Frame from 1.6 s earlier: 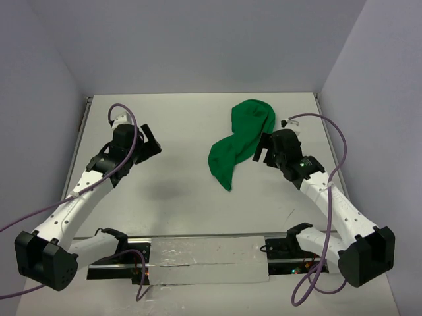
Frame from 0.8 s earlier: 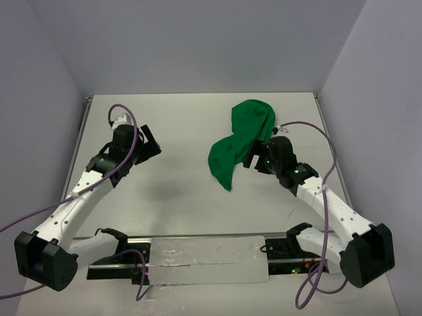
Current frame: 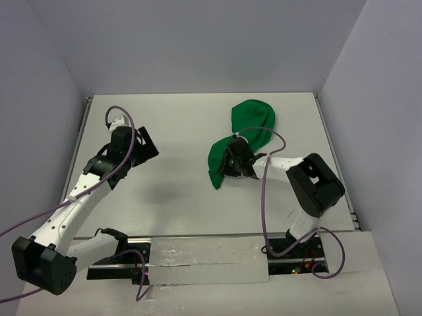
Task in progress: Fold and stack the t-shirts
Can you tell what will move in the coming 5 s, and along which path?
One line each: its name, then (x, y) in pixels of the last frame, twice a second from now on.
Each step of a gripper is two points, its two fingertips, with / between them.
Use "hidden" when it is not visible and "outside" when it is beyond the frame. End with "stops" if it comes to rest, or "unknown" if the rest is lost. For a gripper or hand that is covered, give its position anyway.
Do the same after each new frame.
green t-shirt: (240, 138) (222, 149) (205, 160) (202, 168) (211, 174) (218, 178) (218, 178) (224, 174) (235, 168) (229, 156) (209, 139)
robot's left gripper: (135, 157)/(155, 148) (113, 161)/(131, 146) (100, 163)/(116, 146) (109, 163)/(124, 147) (121, 176)/(135, 162) (120, 174)/(134, 159) (120, 174)/(134, 159) (120, 174)/(134, 159) (127, 172)/(141, 158) (154, 174)/(170, 164) (118, 148)/(134, 134)
robot's right gripper: (218, 171)/(222, 172) (187, 132)/(187, 132) (185, 96)/(185, 96) (238, 129)/(253, 135) (191, 170)/(208, 166) (181, 212)/(196, 200) (188, 208)/(194, 201) (196, 190)/(196, 190) (239, 139)/(239, 139) (238, 149)/(238, 149) (212, 89)/(212, 89)

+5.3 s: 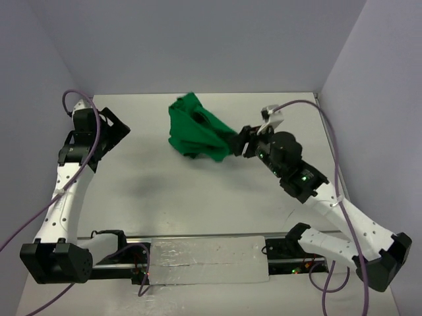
green t-shirt: (199, 130) (203, 143) (206, 155) (206, 155) (206, 155) (206, 155) (201, 133) (214, 146) (289, 180) (255, 178) (235, 177)
robot's left gripper: (112, 142)/(128, 128) (148, 159)/(161, 149) (185, 160)/(198, 154) (199, 168)/(211, 164) (204, 163)/(204, 163) (194, 155)/(194, 155) (138, 89)/(138, 89) (94, 80)/(94, 80) (100, 79)/(100, 79) (115, 99)/(115, 99) (117, 124)/(122, 120)
robot's right gripper: (228, 137)/(242, 134) (226, 167)/(239, 165) (234, 161)/(247, 164) (236, 163)/(249, 167) (239, 167)/(253, 171) (241, 175)/(241, 175) (270, 75)/(270, 75) (315, 77)/(315, 77) (295, 79)/(295, 79) (198, 118)/(198, 118) (188, 128)/(207, 127)

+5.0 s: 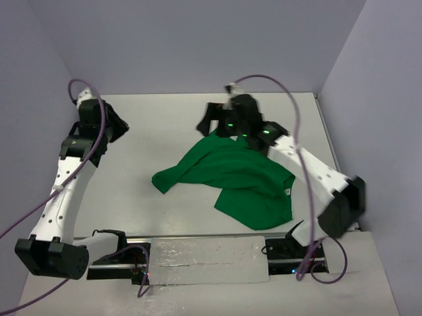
green t-shirt: (234, 176) (234, 176) (233, 173) (212, 153) (206, 156) (192, 166) (189, 168) stops
robot's left gripper: (120, 128)/(126, 124) (154, 181)/(172, 173) (170, 171)/(170, 171) (154, 128)/(154, 128) (126, 110)/(127, 109) (130, 123)/(147, 111) (142, 182)/(148, 177) (153, 182)/(159, 175) (148, 184)/(157, 174) (152, 186)/(161, 177) (153, 185)/(158, 180)
robot's right gripper: (197, 127)/(216, 127) (247, 192)/(263, 198) (238, 199)/(247, 202) (251, 161)/(251, 161) (300, 127)/(300, 127) (245, 137)/(266, 138) (239, 150)/(258, 152) (238, 152)/(256, 155) (237, 156)/(256, 158) stops

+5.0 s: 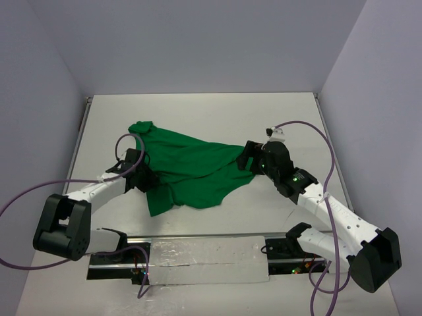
green t-shirt: (189, 168) (189, 168) (189, 168) (189, 168) (189, 167) (189, 167) (189, 167) (189, 167) (201, 139) (208, 133) (215, 175)
robot's left gripper: (153, 185)/(158, 180) (153, 186)/(157, 181) (151, 179)/(151, 179) (144, 146)/(144, 146) (136, 119)/(136, 119) (138, 122)/(138, 122) (139, 123)/(139, 123) (139, 123)/(139, 123) (113, 80)/(113, 80) (73, 79)/(73, 79) (128, 112)/(128, 112)
robot's right gripper: (237, 158)/(256, 161) (237, 159)/(256, 162) (239, 160)/(258, 163) (244, 156)/(256, 166) (248, 153)/(259, 164) (238, 157)/(247, 166) (233, 154)/(241, 164) (238, 157)/(238, 157) (294, 82)/(294, 82) (371, 77)/(371, 77) (291, 88)/(291, 88)

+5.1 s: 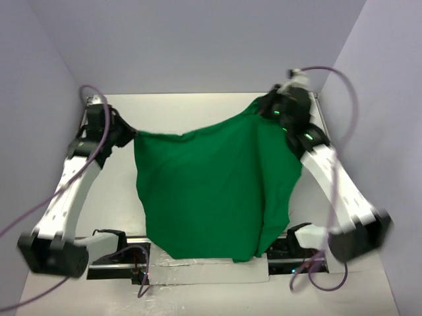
green t-shirt: (216, 186) (207, 192) (207, 192) (207, 192) (207, 192) (207, 192) (205, 185) (198, 165) (197, 146) (196, 152) (196, 143)
robot's left gripper: (137, 131)/(137, 131) (141, 147)/(141, 147) (140, 145)/(140, 145) (140, 144)/(140, 144) (140, 144)/(140, 144) (140, 144)/(140, 144) (139, 144)/(139, 144) (125, 113)/(125, 113) (119, 105)/(119, 105) (121, 110)/(121, 110) (113, 102)/(113, 102)
robot's right gripper: (258, 100)/(259, 100) (232, 125)/(242, 129) (237, 128)/(246, 132) (235, 142)/(244, 147) (234, 136)/(239, 142) (237, 137)/(241, 142) (242, 135)/(242, 135) (263, 93)/(263, 93) (265, 75)/(265, 75) (254, 89)/(254, 89) (268, 91)/(268, 91)

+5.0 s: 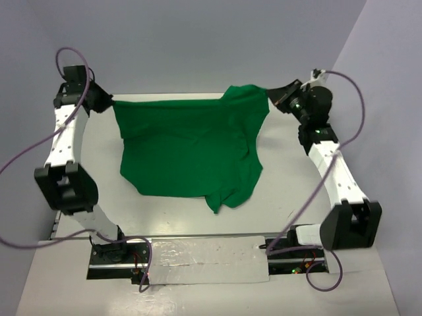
green t-shirt: (194, 145) (212, 113) (231, 168) (209, 170) (195, 167) (187, 162) (189, 168) (190, 173) stops
robot's left gripper: (113, 102)/(113, 102) (62, 62)/(62, 62) (73, 85)/(73, 85) (115, 128)/(115, 128) (113, 116)/(113, 116) (109, 120)/(109, 120) (112, 135)/(112, 135) (105, 179)/(116, 162) (107, 157)/(115, 144) (109, 156)/(118, 143) (113, 148)/(114, 147)
robot's right gripper: (268, 90)/(268, 90) (361, 74)/(361, 74) (385, 77)/(385, 77) (283, 72)/(283, 72) (247, 77)/(247, 77) (246, 102)/(246, 102) (253, 124)/(253, 124) (252, 156)/(262, 160) (245, 127)/(258, 133) (242, 125)/(256, 131) (239, 125)/(245, 129)

